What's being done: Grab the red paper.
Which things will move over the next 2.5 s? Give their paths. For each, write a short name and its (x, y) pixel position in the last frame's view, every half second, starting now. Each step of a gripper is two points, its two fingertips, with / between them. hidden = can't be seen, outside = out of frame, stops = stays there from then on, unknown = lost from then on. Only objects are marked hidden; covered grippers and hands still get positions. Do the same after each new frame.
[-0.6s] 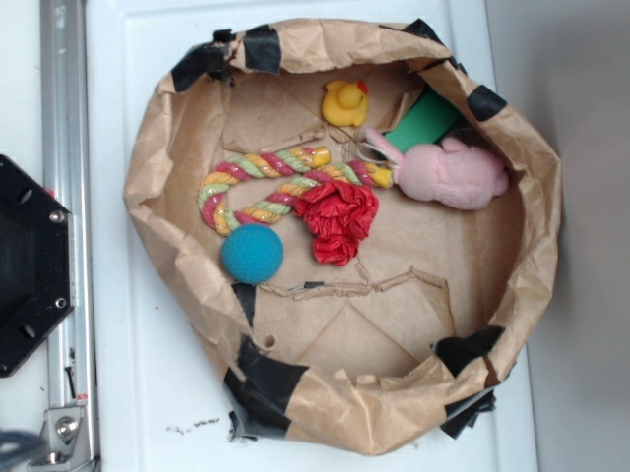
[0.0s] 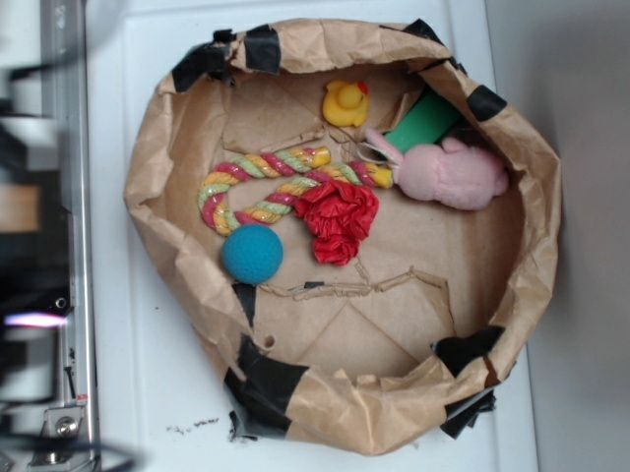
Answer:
crumpled red paper: (337, 218) hidden hidden (332, 216) (317, 226) (320, 241)
black robot gripper: outside outside (343, 176)/(320, 240) (340, 190)/(323, 229) (330, 197)/(315, 234) (323, 189)/(317, 258)

